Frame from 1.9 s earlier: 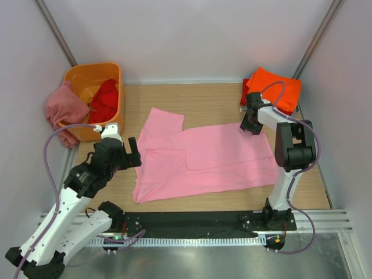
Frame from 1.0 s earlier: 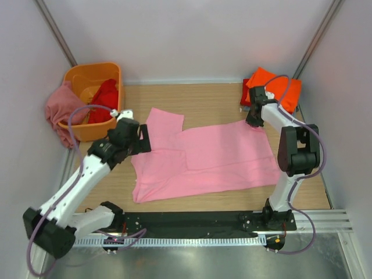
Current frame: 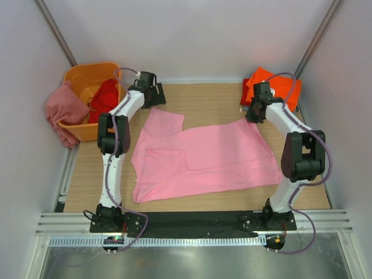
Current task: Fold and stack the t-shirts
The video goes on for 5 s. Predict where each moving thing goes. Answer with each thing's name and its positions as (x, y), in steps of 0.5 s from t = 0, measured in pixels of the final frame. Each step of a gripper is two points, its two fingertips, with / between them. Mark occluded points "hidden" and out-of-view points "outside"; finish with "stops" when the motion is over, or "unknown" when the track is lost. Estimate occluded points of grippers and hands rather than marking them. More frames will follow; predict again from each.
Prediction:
pink t-shirt: (199, 158) (199, 158) (199, 157) (200, 156) (206, 159) (208, 164) (209, 169) (209, 170) (209, 171) (209, 171) (208, 168)
robot's left gripper: (152, 107)/(165, 103) (156, 110)/(158, 110) (158, 111)/(158, 111) (153, 104)/(153, 104) (150, 123)/(150, 123) (142, 144)/(142, 144) (138, 159)/(138, 159) (135, 166)/(135, 166) (131, 173)/(135, 173) (127, 170)/(149, 168) (145, 170)/(163, 166)
robot's right gripper: (249, 121)/(249, 121) (249, 120)/(249, 120) (250, 118)/(250, 118) (253, 114)/(253, 114) (266, 121)/(266, 121) (265, 126)/(265, 126) (269, 138)/(269, 138) (272, 143)/(272, 143) (270, 149)/(279, 154) (267, 139)/(282, 149) (237, 145)/(251, 151)

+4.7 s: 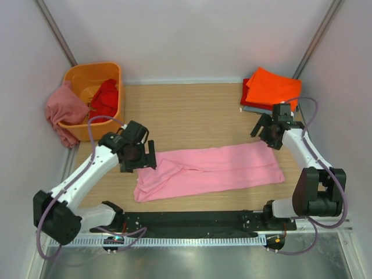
pink t-shirt: (209, 171) (208, 166) (207, 162) (202, 160) (201, 156) (201, 156) (200, 157) (197, 156) (192, 152) (188, 148) (185, 149)
robot's left gripper: (135, 172)/(155, 168) (149, 166)/(166, 163) (169, 122)/(184, 120) (181, 101)/(198, 103) (183, 160)/(202, 161) (190, 187)/(202, 188) (196, 191)/(196, 191) (191, 193)/(191, 193) (175, 184)/(175, 184) (160, 178)/(169, 179) (156, 163)/(176, 165)
robot's right gripper: (253, 136)/(268, 145) (233, 152)/(248, 158) (219, 166)/(234, 172) (190, 145)/(209, 147) (226, 109)/(246, 115) (217, 110)/(233, 115) (200, 101)/(211, 105) (182, 112)/(185, 112) (199, 102)/(199, 102) (197, 92)/(202, 98) (210, 108)/(220, 114)

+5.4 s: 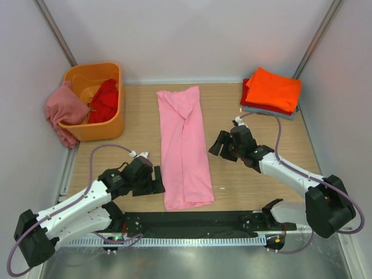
robot's left gripper: (149, 192)/(165, 189) (148, 183)/(163, 181) (133, 175)/(151, 176) (131, 175)/(148, 176) (131, 175)/(147, 175) (130, 175)/(147, 175) (130, 175)/(146, 175) (134, 174)/(150, 175) (149, 190)/(163, 188) (154, 196)/(167, 192) (154, 200)/(167, 196)
robot's right gripper: (210, 150)/(221, 153) (194, 110)/(202, 112) (188, 101)/(194, 104) (190, 105)/(194, 107) (190, 104)/(190, 104) (167, 117)/(167, 117) (162, 118)/(172, 118) (177, 113)/(189, 113) (216, 186)/(224, 186) (209, 197)/(216, 198) (211, 198)/(211, 198)

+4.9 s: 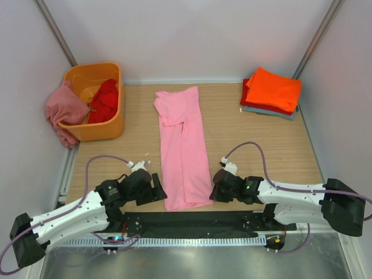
pink t-shirt: (184, 149) (184, 149) (184, 149) (183, 147) (182, 135) (182, 132) (183, 130) stops
robot's left gripper: (154, 199)/(167, 196) (160, 207)/(171, 204) (169, 205)/(170, 205) (168, 197)/(168, 197) (159, 171)/(159, 171) (161, 151)/(161, 151) (166, 138)/(166, 138) (163, 134)/(163, 134) (163, 135)/(164, 134) (156, 117)/(166, 113) (164, 144)/(171, 143)
robot's right gripper: (211, 198)/(212, 198) (211, 198)/(211, 198) (211, 198)/(211, 198) (210, 200)/(210, 200) (204, 164)/(205, 164) (205, 144)/(205, 144) (204, 138)/(204, 138) (202, 130)/(202, 130) (203, 129)/(203, 129) (201, 114)/(214, 116) (201, 132)/(201, 133)

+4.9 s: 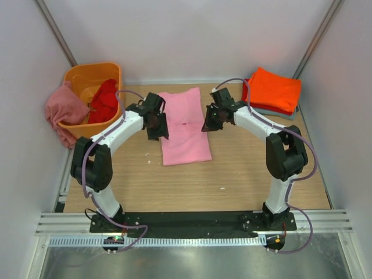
pink t-shirt: (184, 127) (184, 127) (185, 131) (185, 132) (185, 132) (185, 132) (185, 132) (185, 132) (187, 137) (187, 144) (188, 146)
robot's left gripper: (161, 140)/(168, 138) (171, 158)/(177, 156) (167, 169)/(173, 168) (158, 162)/(172, 160) (157, 177)/(167, 174) (158, 173)/(170, 169) (163, 170)/(172, 167) (167, 170)/(167, 170) (164, 170)/(164, 170) (159, 159)/(159, 159) (163, 149)/(163, 149)
robot's right gripper: (203, 130)/(203, 130) (204, 157)/(204, 157) (210, 165)/(211, 165) (209, 162)/(222, 162) (210, 167)/(222, 168) (206, 164)/(214, 166) (207, 165)/(211, 166) (209, 167)/(209, 167) (212, 169)/(213, 169) (215, 162)/(215, 162) (218, 145)/(219, 145)

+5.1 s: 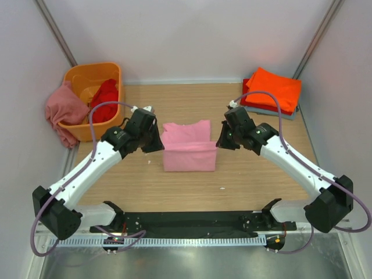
pink t-shirt: (188, 146) (188, 146) (188, 142) (188, 142) (188, 142) (188, 142) (188, 142) (188, 142) (189, 133) (188, 127) (187, 119)
robot's left gripper: (163, 147)/(163, 147) (161, 135)/(161, 135) (156, 115)/(167, 109) (165, 122)/(174, 118) (163, 122)/(173, 119) (161, 130)/(170, 128) (164, 128)/(169, 127) (166, 127)/(166, 127) (165, 119)/(165, 119) (162, 112)/(162, 112) (160, 105)/(160, 105)
robot's right gripper: (218, 144)/(218, 144) (214, 131)/(214, 131) (211, 95)/(228, 100) (209, 135)/(220, 139) (207, 120)/(217, 123) (207, 121)/(215, 124) (206, 126)/(210, 126) (208, 126)/(208, 126) (206, 109)/(206, 109) (205, 104)/(205, 104) (207, 97)/(207, 97)

